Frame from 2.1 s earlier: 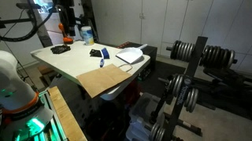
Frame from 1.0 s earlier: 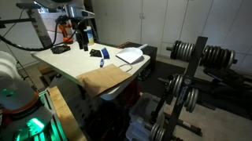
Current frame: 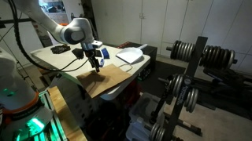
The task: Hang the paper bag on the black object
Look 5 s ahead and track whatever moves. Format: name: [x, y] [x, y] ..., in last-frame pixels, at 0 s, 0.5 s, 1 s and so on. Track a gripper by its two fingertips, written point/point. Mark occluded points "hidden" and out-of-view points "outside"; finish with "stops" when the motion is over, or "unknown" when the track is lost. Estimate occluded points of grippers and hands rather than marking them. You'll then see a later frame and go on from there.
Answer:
brown paper bag: [104, 78] [104, 79] [104, 80] [104, 81] [106, 79] [107, 72] [109, 65] [106, 58] [105, 54] stops
gripper: [98, 72]/[94, 68] [98, 75]/[94, 71] [98, 73]/[97, 71] [99, 71]/[99, 71] [101, 68]/[101, 68] [102, 59]/[102, 59] [102, 48]/[102, 48] [98, 42]/[98, 42] [97, 38]/[97, 38] [96, 36]/[96, 36] [99, 39]/[99, 39]

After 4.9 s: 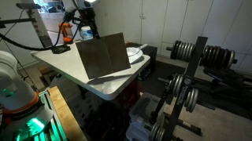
brown paper bag: [104, 55] [110, 55] [111, 54] [120, 52] [129, 54] [133, 55] [139, 56] [141, 59] [140, 61] [143, 61] [148, 60]
gripper: [99, 39]/[99, 39] [103, 38]/[103, 38] [103, 37]/[103, 37] [114, 33]/[114, 33] [123, 37]/[123, 37] [128, 37]/[128, 37] [135, 39]/[135, 39] [139, 40]/[138, 40] [139, 44]/[138, 44] [143, 47]/[142, 47] [148, 42]/[148, 42]

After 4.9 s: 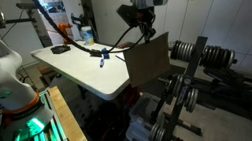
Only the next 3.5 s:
brown paper bag: [148, 60] [147, 63] [150, 66] [158, 68] [167, 71] [170, 72] stops
gripper: [147, 43]/[147, 43] [148, 47]/[148, 47] [148, 56]/[148, 55] [149, 61]/[147, 59] [150, 64]/[145, 57] [149, 58]/[143, 50] [144, 45]/[142, 41] [136, 39]/[136, 36]

